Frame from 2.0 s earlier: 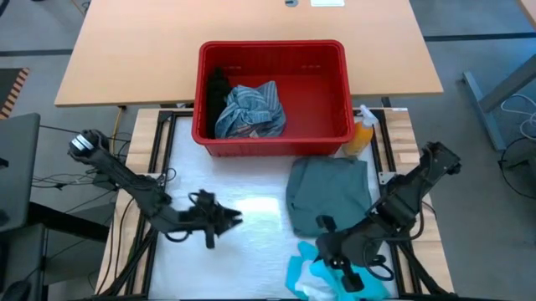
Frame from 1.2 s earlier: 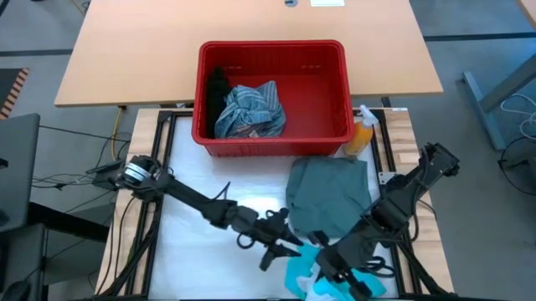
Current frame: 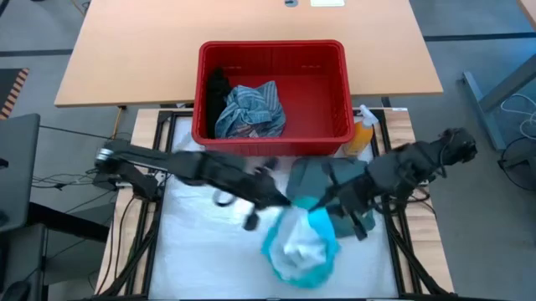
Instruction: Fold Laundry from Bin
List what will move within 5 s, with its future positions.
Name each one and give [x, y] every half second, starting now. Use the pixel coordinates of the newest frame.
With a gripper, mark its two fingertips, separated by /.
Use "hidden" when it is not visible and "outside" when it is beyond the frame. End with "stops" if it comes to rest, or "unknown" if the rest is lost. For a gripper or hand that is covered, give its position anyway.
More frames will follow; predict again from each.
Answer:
turquoise shorts with white lining: [300, 242] [291, 227] [301, 231] [302, 232] [302, 233] [302, 233] [302, 233] [302, 233] [291, 237] [274, 238] [274, 240]
robot's left gripper: [292, 208]/[292, 208] [256, 212]/[256, 212] [264, 243]/[263, 245] [282, 230]/[278, 241] [271, 237]/[265, 246] [269, 241]/[263, 248] [274, 236]/[269, 242] [265, 237]/[260, 243] [251, 243]/[251, 243] [227, 233]/[227, 233] [226, 241]/[226, 241]
robot's right gripper: [306, 217]/[305, 216] [313, 216]/[313, 215] [330, 244]/[330, 243] [323, 245]/[323, 244] [324, 245]/[324, 244] [323, 245]/[323, 243] [322, 245]/[321, 244] [321, 245]/[321, 243] [327, 246]/[327, 244] [329, 250]/[330, 240] [310, 290]/[314, 279]

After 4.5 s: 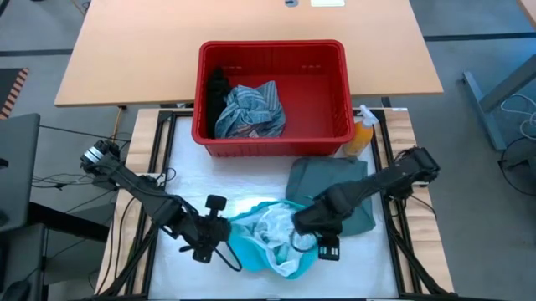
turquoise shorts with white lining: [274, 238] [274, 240] [274, 240] [269, 239] [272, 208] [264, 193] [262, 211] [264, 224] [265, 224] [264, 220] [259, 192]
robot's left gripper: [227, 233]/[227, 233] [226, 241]/[226, 241] [229, 245]/[229, 245] [234, 244]/[234, 244] [234, 190]/[234, 190] [215, 166]/[215, 166] [236, 263]/[235, 267] [245, 236]/[248, 246] [248, 221]/[252, 230] [245, 229]/[245, 229] [227, 161]/[227, 161]
robot's right gripper: [329, 250]/[330, 240] [310, 290]/[314, 279] [296, 281]/[303, 277] [292, 267]/[292, 267] [300, 186]/[300, 186] [304, 167]/[304, 166] [305, 247]/[305, 247] [309, 264]/[310, 263] [309, 267]/[310, 265] [308, 263]/[309, 261] [317, 194]/[317, 194]

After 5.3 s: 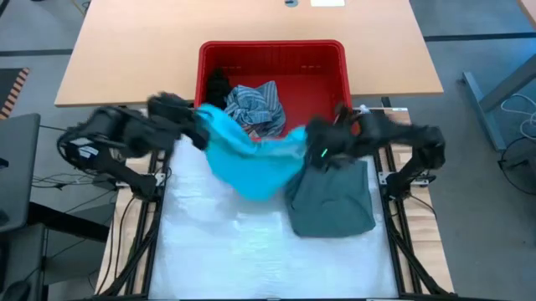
turquoise shorts with white lining: [253, 159] [252, 179] [251, 199] [249, 207] [246, 210] [245, 211] [244, 213] [243, 214] [243, 215] [244, 216] [246, 230]
robot's left gripper: [205, 113]/[205, 113] [206, 169]/[206, 169] [200, 224]/[200, 224] [195, 239]/[195, 239] [190, 243]/[190, 243] [189, 243]/[189, 243] [189, 248]/[190, 249] [194, 261]/[189, 277] [189, 248]/[177, 257] [196, 258]/[182, 261] [196, 263]/[185, 266]
robot's right gripper: [314, 133]/[315, 132] [303, 196]/[303, 195] [298, 257]/[299, 254] [302, 280]/[305, 267] [312, 274]/[306, 260] [301, 266]/[293, 256] [301, 263]/[300, 262] [302, 265]/[301, 263] [300, 270]/[299, 268] [295, 275]/[295, 273] [294, 275]/[294, 273]

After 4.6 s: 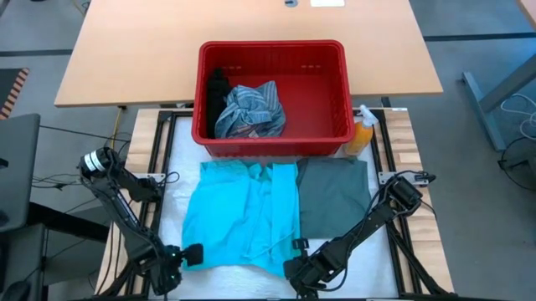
turquoise shorts with white lining: [244, 217] [247, 234] [250, 251] [253, 268] [254, 239] [256, 237] [253, 257] [251, 263] [250, 259] [250, 255] [252, 261]
robot's left gripper: [195, 260]/[181, 262] [194, 264]/[186, 266] [215, 255]/[215, 256] [192, 254]/[192, 254] [206, 182]/[207, 182] [225, 215]/[225, 215] [206, 250]/[206, 251] [204, 256]/[204, 257] [242, 244]/[242, 244] [247, 253]/[247, 254] [253, 262]/[252, 262]
robot's right gripper: [295, 275]/[294, 273] [294, 275]/[294, 273] [297, 273]/[297, 271] [317, 252]/[316, 250] [297, 179]/[298, 178] [288, 228]/[288, 227] [316, 260]/[315, 258] [323, 217]/[323, 216] [266, 223]/[265, 221] [260, 245]/[258, 243] [257, 258]/[256, 257]

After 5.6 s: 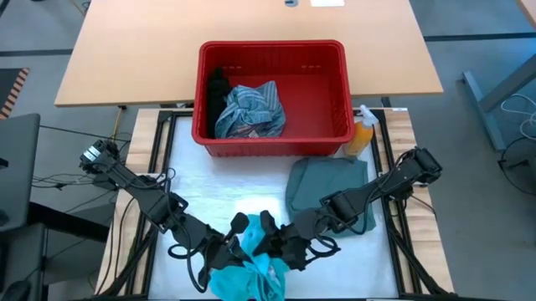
robot's left gripper: [254, 262]/[254, 263] [255, 262]/[255, 262] [257, 257]/[257, 258] [260, 250]/[260, 250] [254, 257]/[254, 257] [251, 259]/[251, 259] [247, 262]/[247, 262] [248, 272]/[247, 272] [251, 265]/[251, 265] [252, 263]/[251, 263] [254, 261]/[253, 262]
robot's right gripper: [256, 261]/[253, 257] [258, 266]/[251, 257] [258, 267]/[250, 258] [256, 265]/[249, 254] [257, 260]/[250, 249] [257, 260]/[249, 250] [258, 262]/[250, 253] [255, 260]/[248, 252] [260, 265]/[252, 256] [261, 268]/[254, 259] [262, 271]/[255, 264]

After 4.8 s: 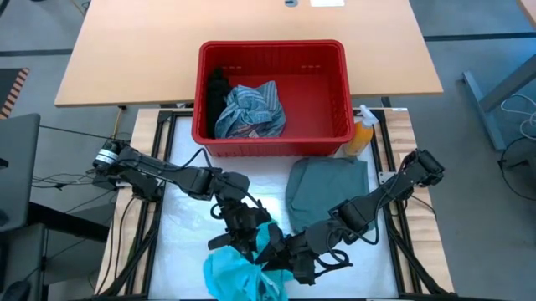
turquoise shorts with white lining: [247, 268] [247, 268] [249, 268] [253, 266] [255, 262] [255, 261] [256, 261] [257, 261] [256, 261] [257, 257] [264, 241]
robot's left gripper: [256, 260]/[255, 261] [257, 259]/[254, 261] [262, 252]/[257, 257] [261, 208]/[261, 209] [235, 216]/[235, 216] [243, 220]/[244, 221] [266, 230]/[266, 230] [270, 229]/[270, 229] [269, 229]/[269, 229] [274, 234]/[274, 234] [271, 197]/[271, 197]
robot's right gripper: [262, 270]/[255, 263] [262, 268]/[255, 261] [263, 265]/[256, 259] [266, 226]/[266, 226] [288, 246]/[287, 245] [287, 251]/[287, 251] [279, 233]/[279, 233] [275, 229]/[275, 229] [286, 239]/[286, 239] [261, 226]/[261, 225] [257, 186]/[257, 186]

